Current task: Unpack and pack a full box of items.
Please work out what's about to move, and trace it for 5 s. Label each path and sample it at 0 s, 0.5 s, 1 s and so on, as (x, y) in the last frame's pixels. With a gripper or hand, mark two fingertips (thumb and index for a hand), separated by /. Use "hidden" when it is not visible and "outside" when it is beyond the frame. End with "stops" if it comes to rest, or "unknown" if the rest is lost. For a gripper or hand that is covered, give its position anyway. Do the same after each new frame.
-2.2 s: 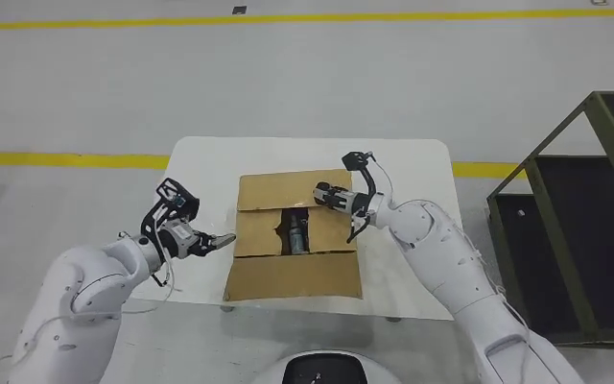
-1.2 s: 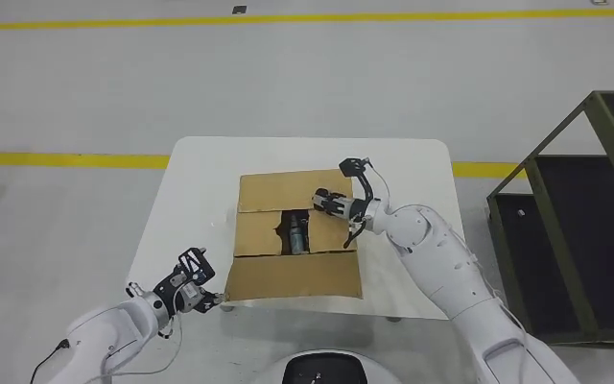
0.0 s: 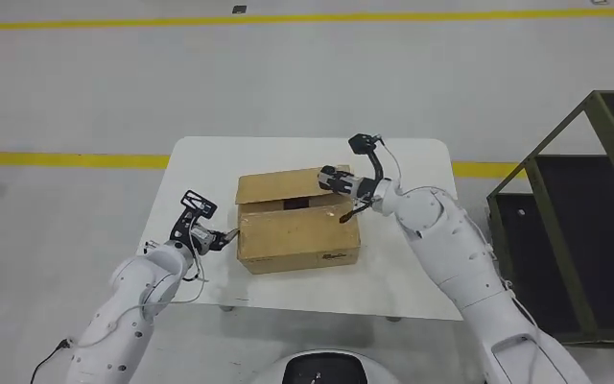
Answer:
robot's left gripper: (194, 207)/(240, 233) (189, 206)/(235, 231) (189, 220)/(234, 244) (196, 207)/(241, 229) (186, 199)/(233, 217) (181, 185)/(231, 201) (188, 172)/(238, 188) (209, 166)/(258, 188) (217, 157)/(266, 182) (208, 153)/(259, 178) (212, 142)/(264, 169)
robot's right gripper: (317, 177)/(317, 177) (301, 199)/(301, 199) (300, 199)/(300, 199) (297, 203)/(297, 203) (297, 203)/(298, 203) (300, 205)/(300, 205) (300, 205)/(300, 205) (316, 192)/(316, 192) (360, 186)/(360, 186) (344, 171)/(344, 171) (371, 154)/(371, 154)

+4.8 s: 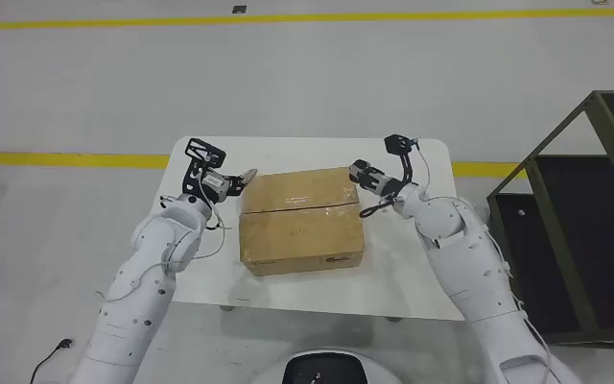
robot's left gripper: (206, 148)/(258, 174) (206, 139)/(260, 164) (191, 142)/(247, 165) (197, 142)/(254, 167) (209, 152)/(261, 175) (175, 188)/(224, 201) (168, 202)/(215, 211) stops
robot's right gripper: (348, 169)/(348, 169) (343, 167)/(343, 167) (317, 208)/(318, 208) (319, 188)/(319, 188) (335, 179)/(335, 179) (319, 159)/(330, 161) (296, 167)/(331, 163) (275, 165)/(315, 150) (257, 182)/(296, 161) (258, 191)/(277, 182) (259, 170)/(260, 170)

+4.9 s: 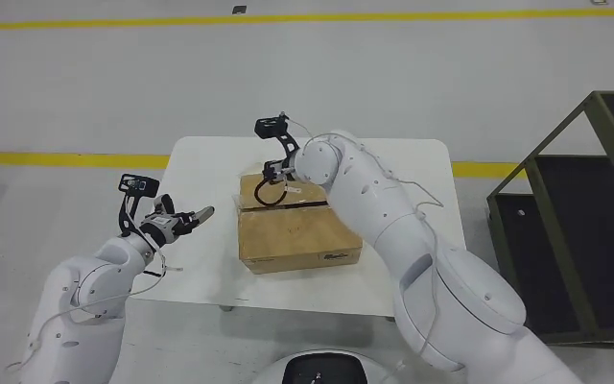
robot's right gripper: (264, 176)/(264, 176) (253, 161)/(253, 161) (251, 155)/(251, 155) (267, 163)/(268, 163) (274, 173)/(274, 173) (272, 170)/(273, 170) (287, 186)/(288, 186) (296, 193)/(297, 193) (295, 197)/(296, 197) (297, 195)/(297, 195) (310, 207)/(310, 207)

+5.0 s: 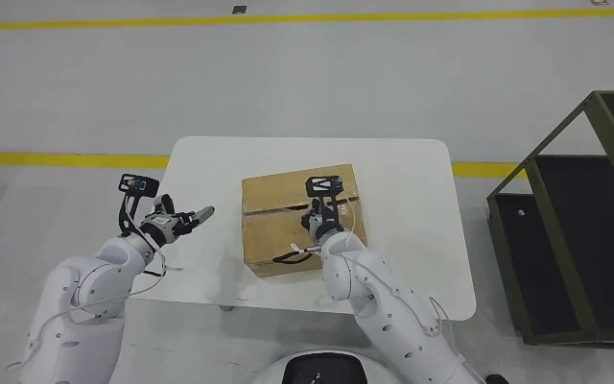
robot's right gripper: (310, 207)/(310, 207) (311, 211)/(311, 211) (296, 217)/(340, 216) (313, 223)/(369, 224) (304, 224)/(345, 226) (321, 206)/(353, 223) (314, 202)/(338, 225) (300, 208)/(330, 229) (312, 216)/(313, 216) (316, 215)/(317, 217) (306, 201)/(338, 222)

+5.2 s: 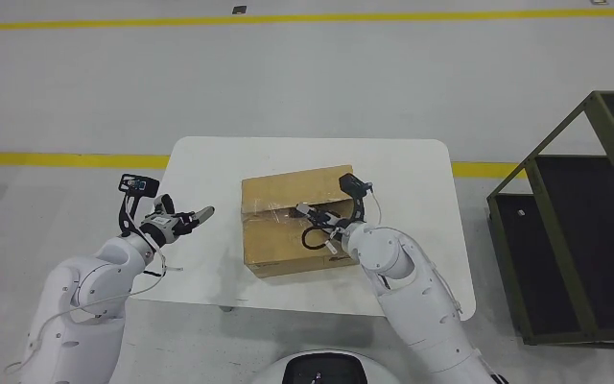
robot's right gripper: (295, 206)/(331, 225) (294, 215)/(310, 221) (291, 214)/(292, 214) (299, 201)/(299, 201) (318, 202)/(333, 210) (302, 207)/(323, 211) (305, 208)/(330, 210) (293, 217)/(314, 219) (287, 224)/(298, 224) (284, 211)/(284, 211) (300, 202)/(300, 202)

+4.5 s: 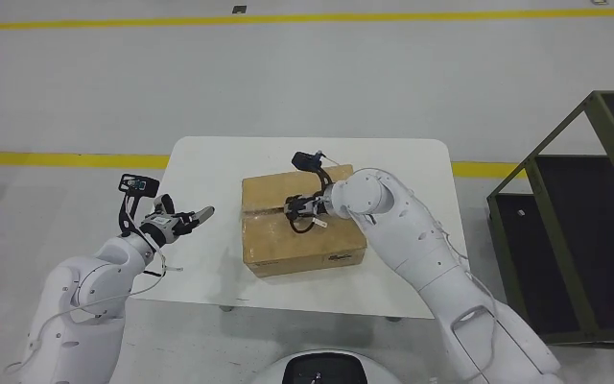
robot's left gripper: (168, 202)/(215, 211) (168, 202)/(215, 211) (182, 209)/(228, 223) (179, 209)/(225, 221) (176, 207)/(223, 218) (179, 213)/(223, 225) (202, 230)/(241, 251) (202, 230)/(241, 251) (195, 224)/(237, 246) (170, 214)/(219, 226) (170, 214)/(219, 226)
robot's right gripper: (284, 211)/(284, 211) (300, 202)/(300, 202) (296, 212)/(325, 210) (283, 216)/(309, 212) (276, 222)/(292, 221) (271, 222)/(271, 222) (266, 212)/(267, 212) (279, 216)/(309, 201) (280, 223)/(321, 200) (296, 266)/(337, 215) (300, 289)/(335, 233)

